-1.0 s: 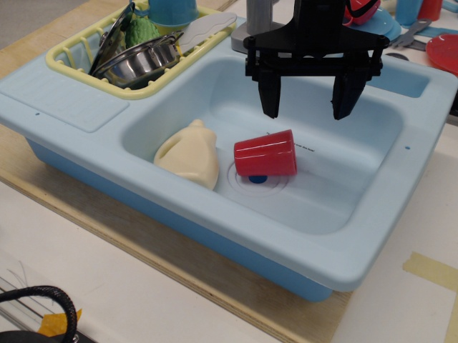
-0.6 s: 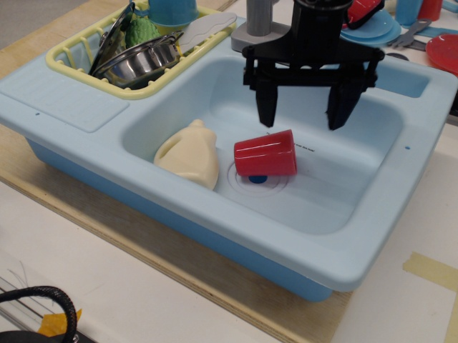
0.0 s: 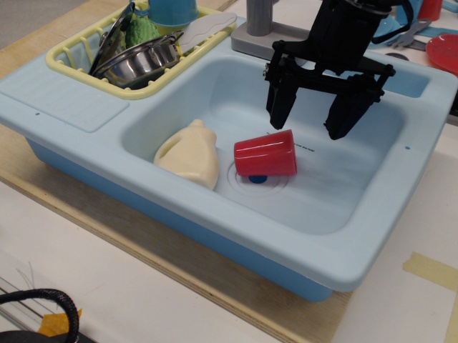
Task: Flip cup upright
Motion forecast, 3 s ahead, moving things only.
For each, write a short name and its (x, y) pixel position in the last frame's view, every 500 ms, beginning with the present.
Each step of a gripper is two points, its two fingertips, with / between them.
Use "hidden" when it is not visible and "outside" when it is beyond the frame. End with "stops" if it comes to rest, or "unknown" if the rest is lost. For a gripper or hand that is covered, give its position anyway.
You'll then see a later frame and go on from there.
red plastic cup: (267, 154) (267, 154) (255, 151) (247, 143) (271, 130) (297, 105) (318, 116)
black robot gripper: (277, 129)/(333, 139) (257, 146)/(311, 156) (234, 160)/(288, 167) (246, 162)/(274, 166) (260, 152)/(270, 154) (285, 130)/(295, 131) (310, 139)/(320, 136)

